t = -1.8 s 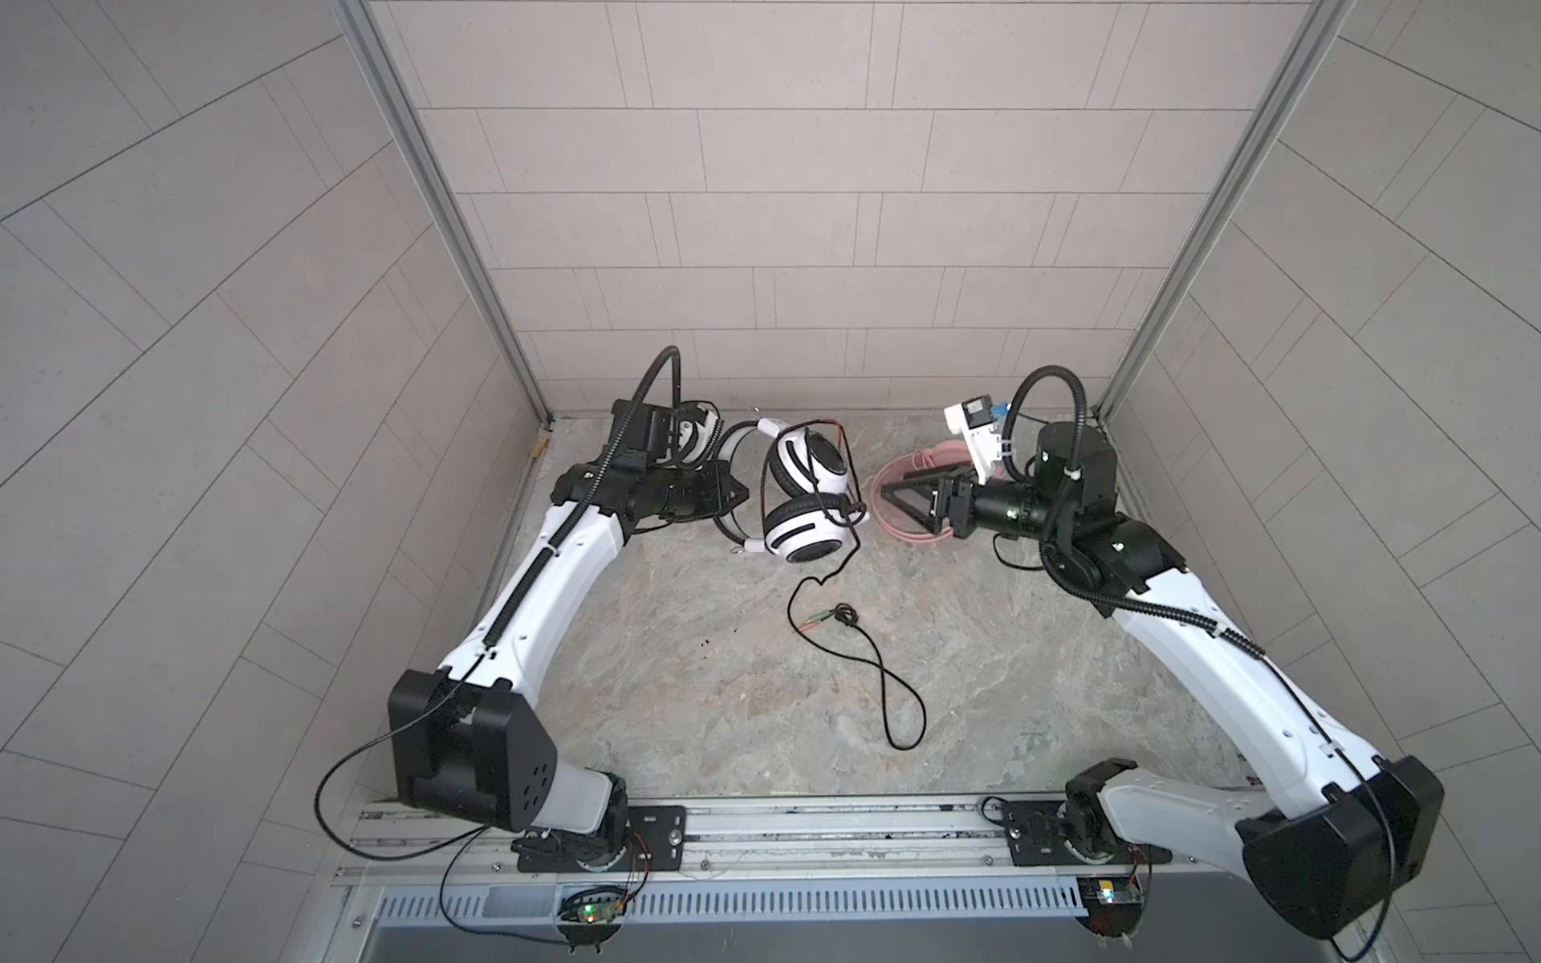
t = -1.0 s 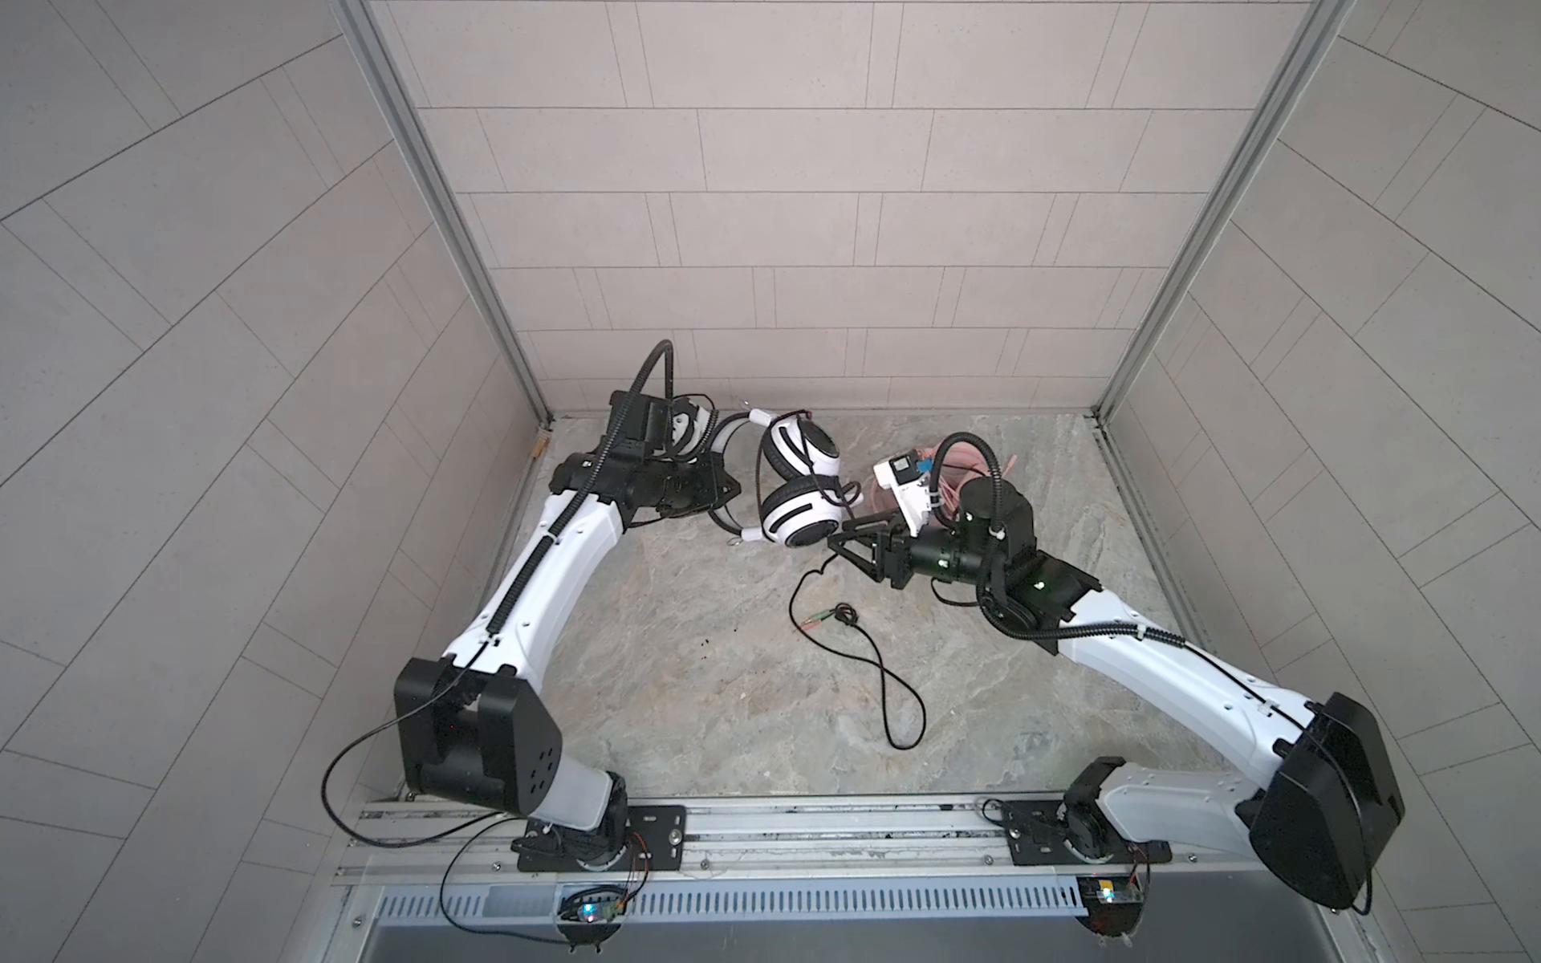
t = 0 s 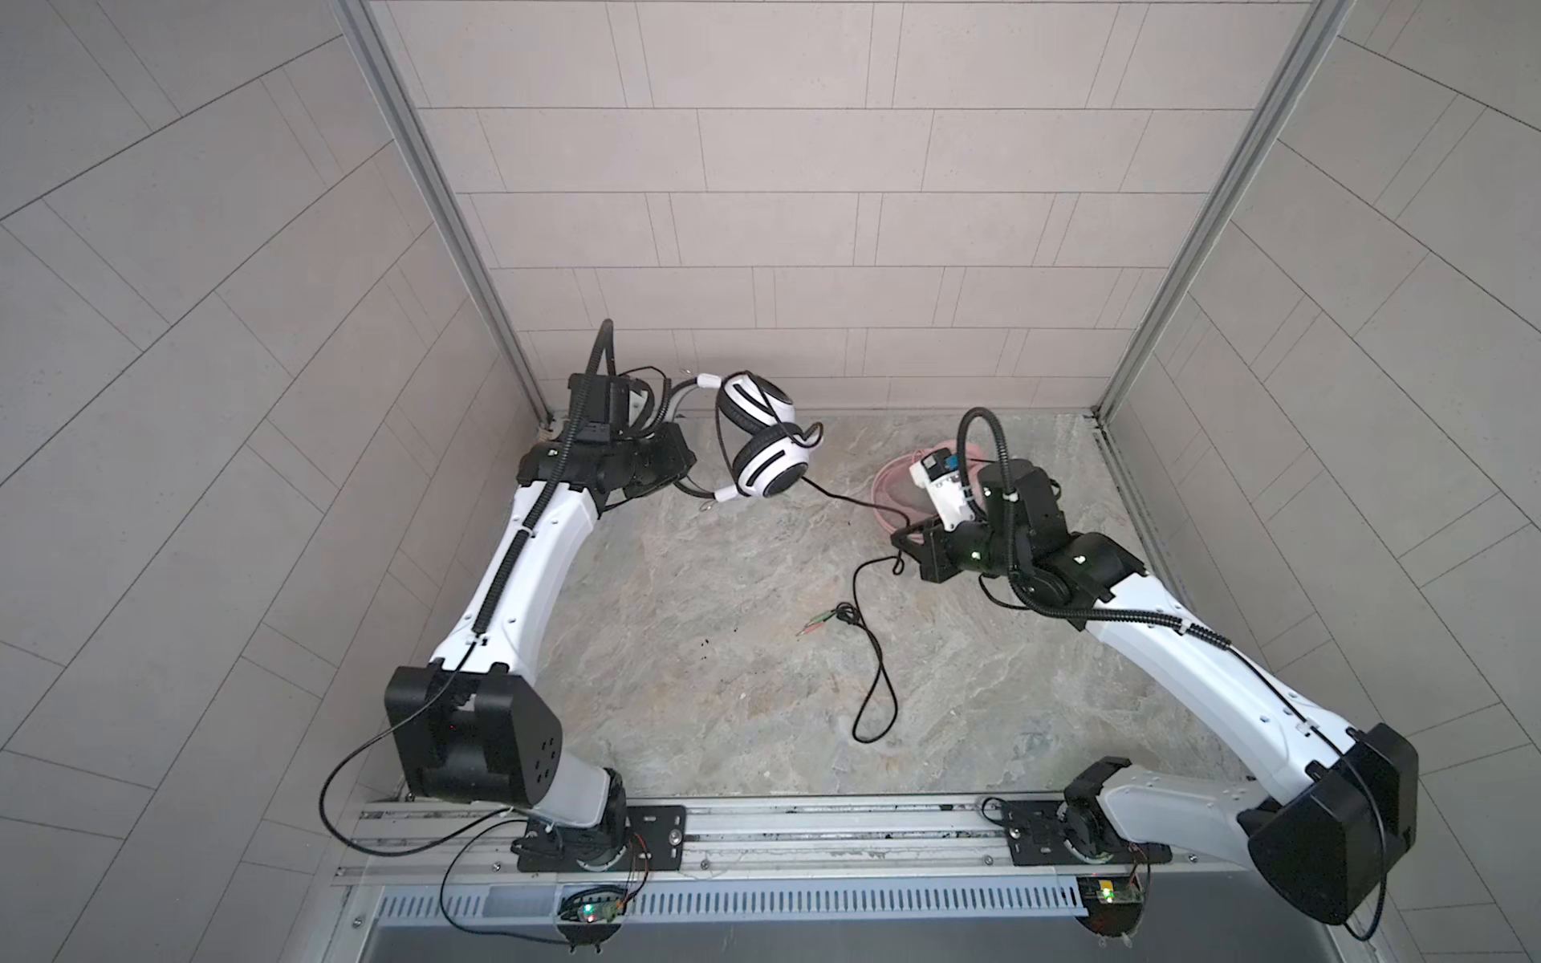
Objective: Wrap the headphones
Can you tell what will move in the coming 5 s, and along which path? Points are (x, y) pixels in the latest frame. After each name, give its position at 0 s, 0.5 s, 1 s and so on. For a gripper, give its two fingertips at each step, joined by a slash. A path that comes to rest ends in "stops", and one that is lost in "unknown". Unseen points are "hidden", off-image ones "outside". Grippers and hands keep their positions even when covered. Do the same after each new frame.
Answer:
black and white headphones: (744, 436) (725, 378) (773, 414) (802, 510) (827, 552) (826, 537) (810, 475) (796, 425) (784, 381) (772, 360) (752, 338)
left gripper: (693, 462)/(691, 453) (681, 402)/(679, 392) (732, 430)/(729, 421) (761, 501)/(762, 490) (781, 525)/(785, 514) (789, 515)/(791, 506) (770, 461)/(770, 451) (754, 419)/(754, 408) (741, 383)/(740, 371) (726, 372)/(723, 360) (695, 363)/(690, 351)
right gripper: (891, 542)/(896, 534) (860, 621)/(864, 612) (840, 593)/(846, 585) (913, 462)/(918, 453) (927, 444)/(932, 434) (887, 475)/(892, 464) (861, 511)/(868, 498) (860, 532)/(870, 518) (843, 559)/(857, 545) (796, 599)/(813, 586) (804, 622)/(816, 612)

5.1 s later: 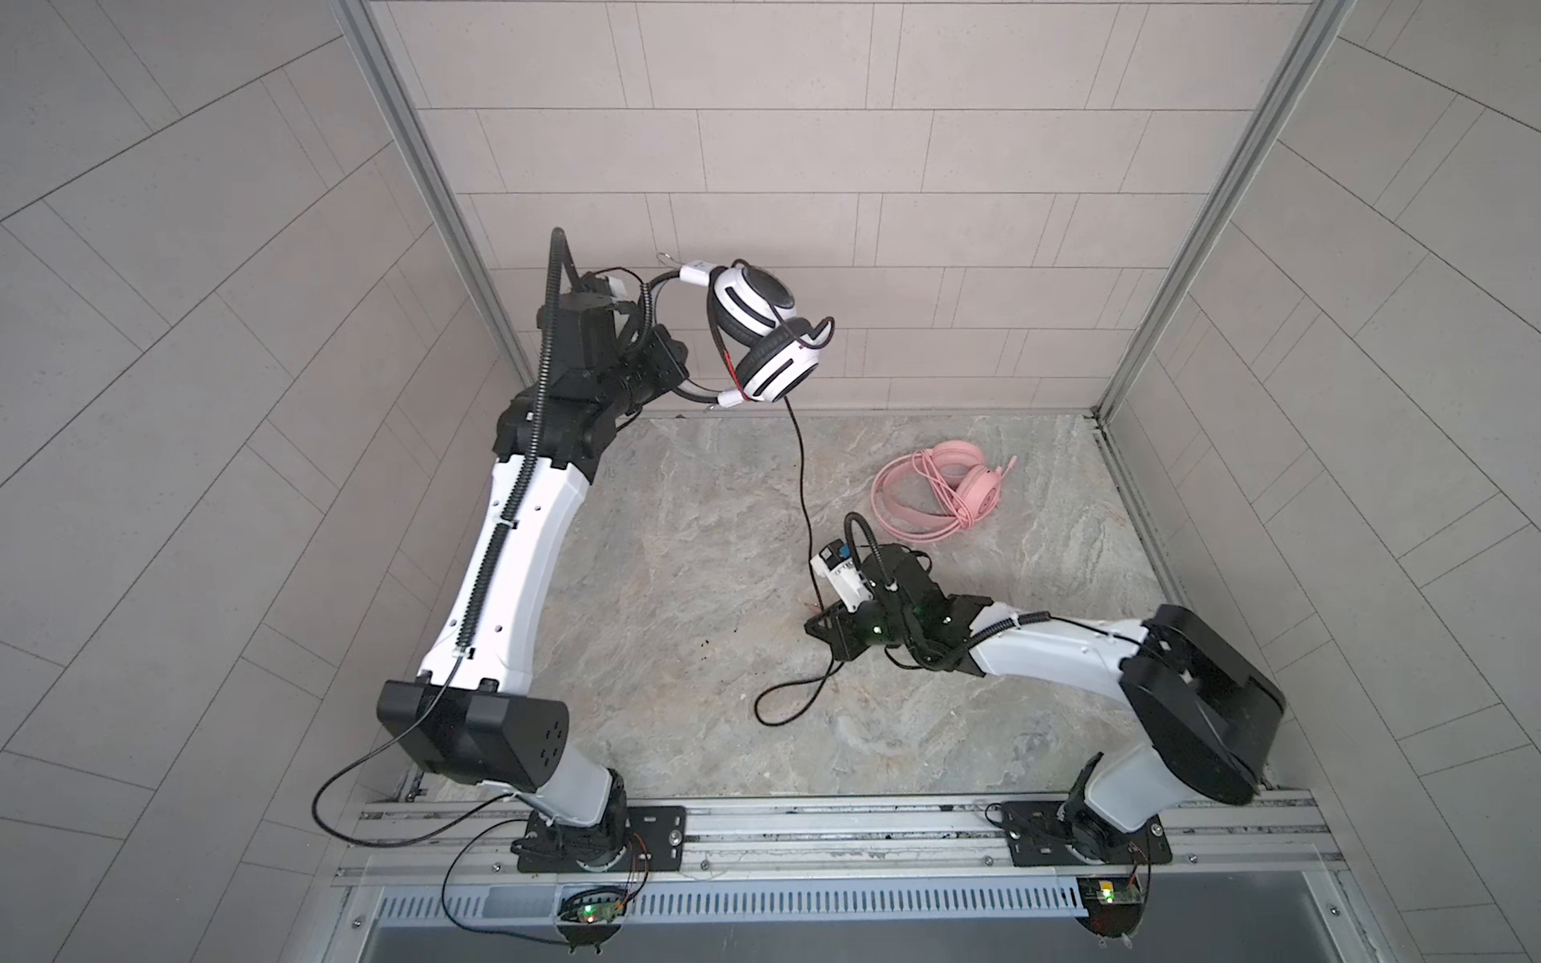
black and white headphones: (746, 332) (734, 375) (786, 489) (833, 563) (837, 522) (838, 484) (836, 460) (798, 401) (750, 372) (734, 397) (781, 473)
left gripper: (686, 361)/(681, 349) (690, 393)/(686, 381) (747, 486)/(748, 474) (787, 530)/(792, 518) (795, 488)/(796, 478) (801, 451)/(801, 439) (793, 430)/(792, 415) (756, 392)/(753, 378) (704, 399)/(699, 386) (689, 420)/(684, 408) (735, 477)/(734, 465)
right gripper: (807, 628)/(816, 619) (824, 611)/(831, 604) (899, 493)/(906, 483) (966, 416)/(970, 407) (913, 467)/(918, 457) (886, 492)/(891, 483) (857, 501)/(862, 492) (800, 553)/(808, 544) (790, 625)/(797, 617) (825, 598)/(833, 590) (859, 519)/(866, 512)

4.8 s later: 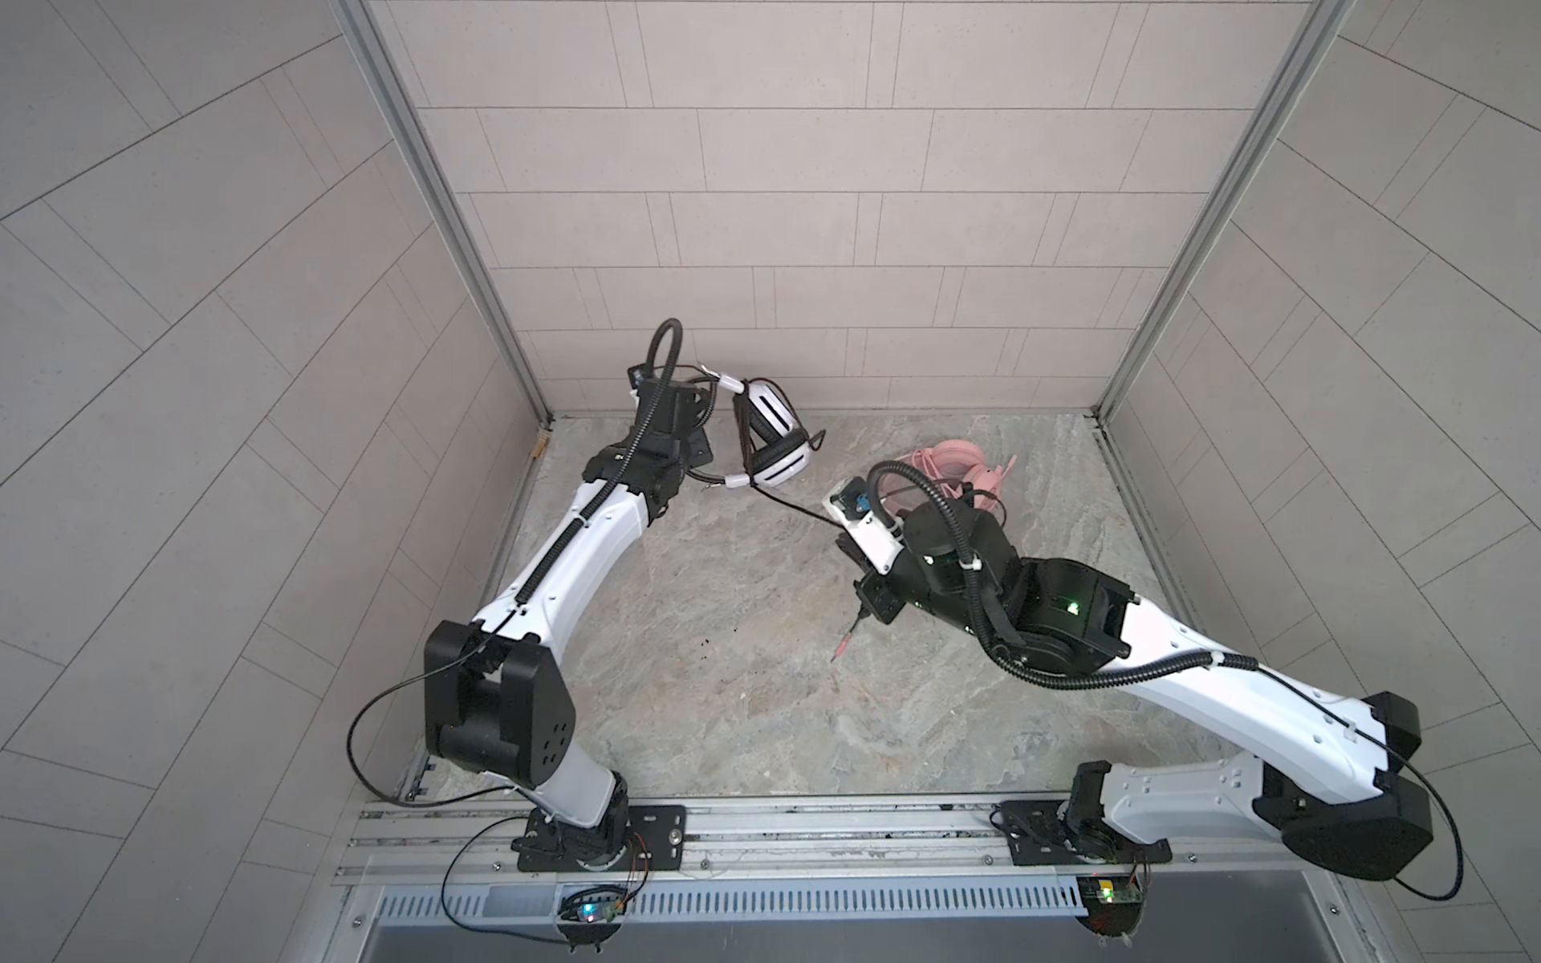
black and white headphones: (754, 431) (812, 521) (846, 567) (835, 533) (821, 492) (815, 470) (813, 468) (810, 467) (802, 457) stops
left gripper: (708, 450)/(705, 438) (765, 507)/(767, 495) (802, 531)/(805, 520) (796, 499)/(796, 488) (778, 469)/(777, 457) (772, 456)/(770, 444) (770, 455)/(767, 443) (764, 456)/(761, 444) stops
right gripper: (840, 544)/(848, 537) (881, 490)/(887, 483) (893, 472)/(898, 464) (871, 504)/(876, 495) (865, 525)/(869, 515) (859, 536)/(864, 527) (830, 547)/(835, 537) (814, 548)/(821, 538) (797, 546)/(810, 533) (803, 548)/(821, 531) (825, 535)/(848, 516)

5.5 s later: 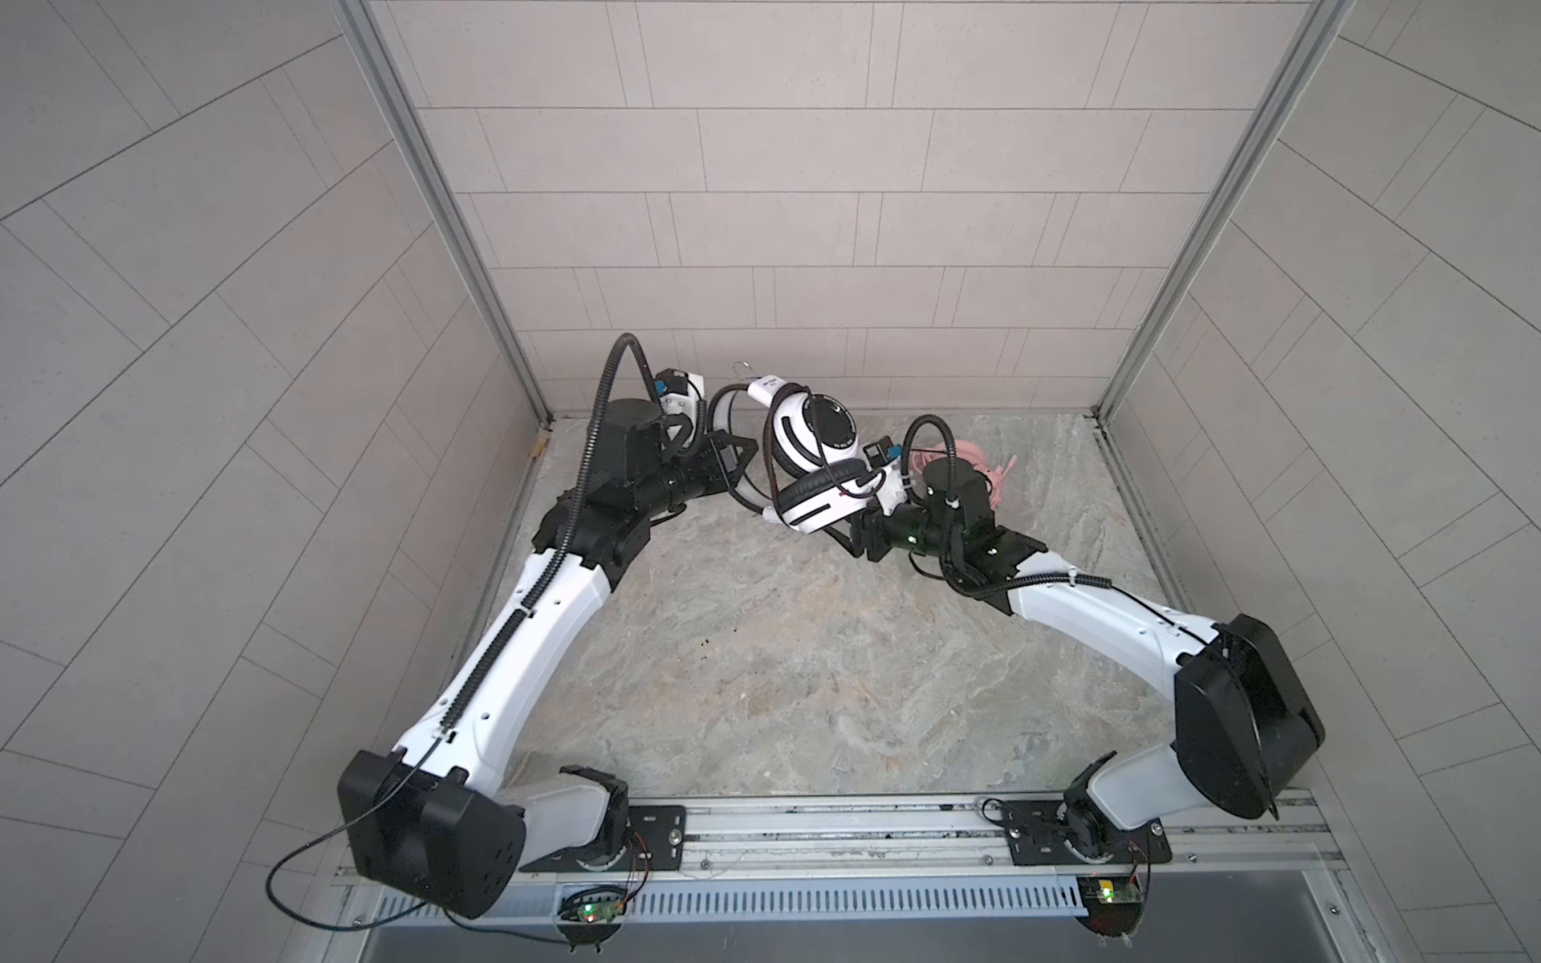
black and white headphones: (802, 455) (802, 455) (792, 452) (772, 454) (762, 447) (757, 447) (765, 460) (779, 478) (796, 497) (815, 519) (826, 532)
left gripper: (756, 450)/(754, 438) (756, 450)/(754, 438) (746, 452)/(742, 440) (728, 483)/(723, 471) (729, 491)/(724, 479) (730, 497)/(725, 485) (733, 509)/(728, 497) (742, 521)/(738, 509) (752, 534)/(749, 522) (772, 548)/(767, 536) (773, 559)/(768, 549)
right gripper: (824, 527)/(840, 510) (826, 526)/(839, 512) (815, 525)/(825, 514) (782, 538)/(794, 525) (766, 511)/(778, 502) (767, 501)/(777, 494) (761, 509)/(773, 500) (767, 511)/(777, 502) (780, 516)/(789, 506) (791, 538)/(801, 526) (792, 551)/(802, 537)

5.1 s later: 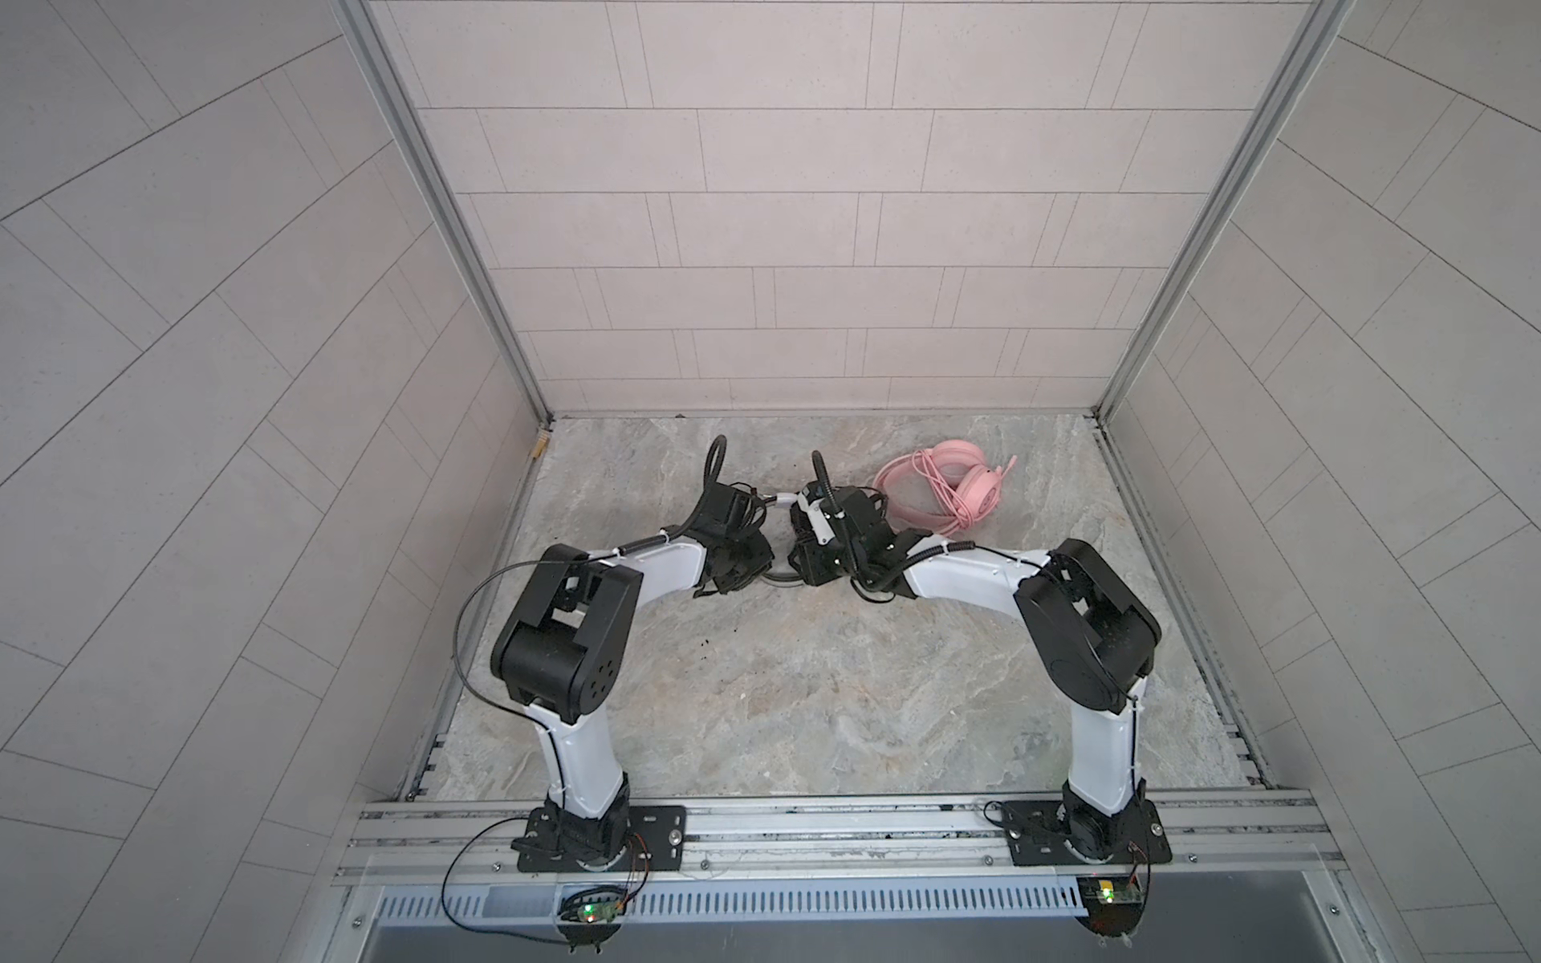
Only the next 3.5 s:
black and white headphones: (828, 534) (838, 551) (850, 568) stops
left gripper: (773, 561)/(768, 551) (771, 537)/(754, 509) (742, 523)/(720, 494) (739, 527)/(718, 498) (687, 550)/(669, 517) (654, 587)/(566, 594) (660, 567)/(563, 593) (669, 542)/(571, 559)
right gripper: (792, 554)/(802, 539) (818, 562)/(828, 545) (836, 573)/(840, 551) (840, 567)/(840, 545) (978, 539)/(1014, 532) (1011, 552)/(1068, 549) (999, 562)/(1070, 565) (987, 549)/(1076, 551)

